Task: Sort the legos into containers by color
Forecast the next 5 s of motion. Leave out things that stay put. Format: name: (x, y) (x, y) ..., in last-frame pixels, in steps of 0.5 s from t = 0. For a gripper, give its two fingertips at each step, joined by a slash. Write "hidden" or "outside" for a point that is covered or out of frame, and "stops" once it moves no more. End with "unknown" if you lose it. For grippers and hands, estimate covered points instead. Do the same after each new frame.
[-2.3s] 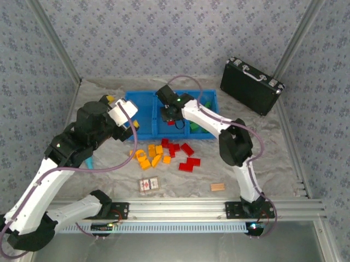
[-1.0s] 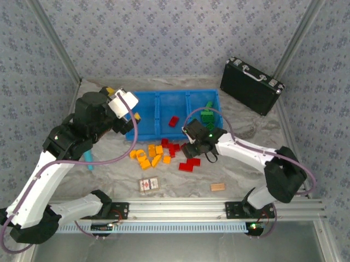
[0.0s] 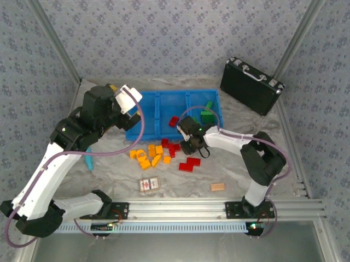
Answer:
red rectangular brick: (186, 147) (170, 116) (173, 127) hidden (170, 130) hidden hidden (170, 130) (170, 130) hidden (170, 130)
red rectangular brick: (172, 151) (172, 151) (172, 151) (172, 151) (172, 151) (172, 151) hidden hidden hidden (168, 126) (168, 126)
small red square brick: (177, 147) (177, 147) (177, 147) (177, 147) hidden hidden hidden (186, 146) stops
robot's right gripper: (186, 149)/(191, 147) (168, 119)/(173, 116) (169, 121)/(177, 118) (168, 138)/(174, 135) (171, 151)/(179, 150) (169, 153)/(176, 152) (174, 154)/(178, 153) (172, 127)/(176, 126) (171, 124)/(179, 121) (172, 135)/(186, 130) (180, 146)/(194, 142)

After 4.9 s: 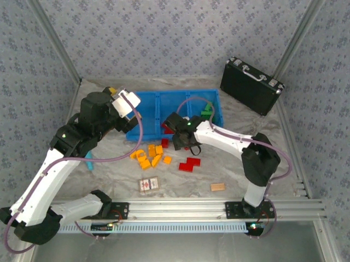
small red square brick: (186, 146) hidden hidden (182, 141) hidden hidden hidden (184, 129) stops
robot's left gripper: (117, 93)/(136, 112) (117, 93)/(136, 112) (117, 93)/(136, 112) (117, 93)/(136, 112) (123, 91)/(141, 111) (126, 91)/(143, 111) (127, 92)/(144, 112) (125, 90)/(144, 109) (123, 89)/(142, 108) (118, 90)/(138, 108) (119, 91)/(138, 109)
robot's right gripper: (180, 144)/(194, 141) (180, 147)/(192, 145) (183, 146)/(187, 145) (173, 128)/(177, 127) (173, 124)/(177, 123) (172, 122)/(178, 120) (182, 142)/(186, 140) (195, 159)/(205, 147) (196, 167)/(199, 150) (191, 168)/(191, 152) (192, 167)/(193, 153)

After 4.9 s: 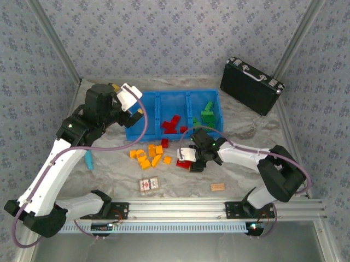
red rectangular brick: (183, 164) (192, 162) (192, 160) (192, 162) (192, 163) (192, 164) (192, 165) (192, 166) hidden hidden (166, 114)
robot's right gripper: (191, 167)/(191, 154) (196, 167)/(197, 155) (195, 166)/(197, 148) (197, 166)/(197, 152) (196, 166)/(196, 158) (194, 166)/(194, 160) (194, 167)/(194, 163) (191, 159)/(191, 154) (169, 118)/(170, 114) (170, 119)/(173, 110) (185, 138)/(190, 122)

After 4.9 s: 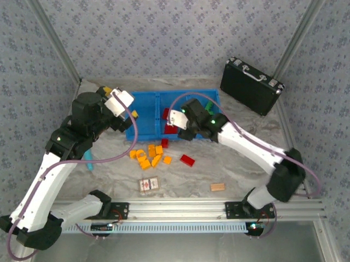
robot's left gripper: (113, 92)/(133, 111) (113, 91)/(134, 108) (115, 91)/(135, 109) (116, 93)/(136, 111) (116, 92)/(136, 110) (100, 93)/(123, 105) (101, 101)/(124, 111) (104, 101)/(126, 111) (104, 100)/(126, 110) (104, 100)/(126, 110) (116, 131)/(135, 134)
robot's right gripper: (181, 131)/(187, 116) (188, 161)/(198, 143) (186, 161)/(194, 147) (184, 163)/(191, 152) (185, 162)/(190, 154) (174, 137)/(178, 131) (177, 139)/(184, 128) (184, 156)/(195, 143) (186, 159)/(193, 152) (187, 159)/(190, 154) (170, 126)/(173, 122)

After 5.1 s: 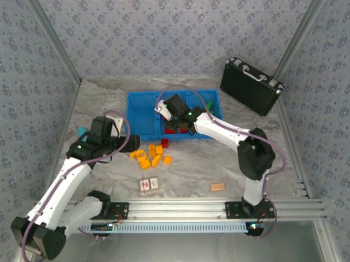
orange round brick: (141, 156) (141, 156) hidden hidden hidden hidden hidden (143, 119) (143, 123) stops
robot's left gripper: (119, 139)/(137, 140) (120, 158)/(136, 153) (128, 160)/(143, 155) (134, 158)/(147, 154) (138, 158)/(145, 155) (138, 134)/(146, 133) (134, 116)/(140, 115) (139, 117)/(146, 116) (138, 115)/(149, 113) (141, 105)/(154, 106) (125, 133)/(137, 132)
robot's right gripper: (168, 122)/(172, 117) (165, 124)/(173, 114) (163, 113)/(175, 98) (177, 95)/(196, 82) (183, 96)/(202, 82) (186, 107)/(203, 94) (175, 164)/(185, 150) (167, 177)/(172, 161) (167, 171)/(171, 155) (165, 165)/(169, 152) (166, 162)/(167, 156)

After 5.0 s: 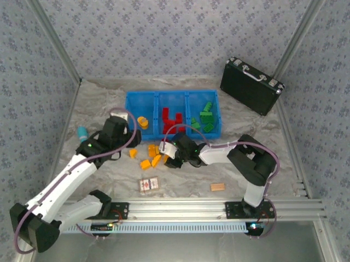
orange square brick: (166, 158) (159, 136) (145, 113) (144, 116) (148, 115) (149, 115) (149, 115) (149, 115) (149, 119) stops
orange curved brick: (133, 153) hidden hidden hidden hidden hidden hidden hidden hidden hidden (147, 110)
robot's left gripper: (125, 134)/(137, 133) (123, 154)/(136, 152) (123, 158)/(136, 155) (126, 157)/(138, 154) (127, 153)/(137, 151) (131, 151)/(137, 149) (131, 110)/(137, 109) (137, 112)/(145, 110) (138, 108)/(147, 106) (135, 104)/(145, 102) (135, 103)/(144, 101)
robot's right gripper: (166, 162)/(167, 156) (158, 138)/(160, 132) (143, 113)/(145, 108) (141, 117)/(144, 107) (146, 115)/(151, 103) (167, 107)/(174, 96) (178, 136)/(188, 129) (174, 148)/(186, 147) (161, 143)/(173, 142) (159, 142)/(172, 141) (162, 143)/(173, 142)

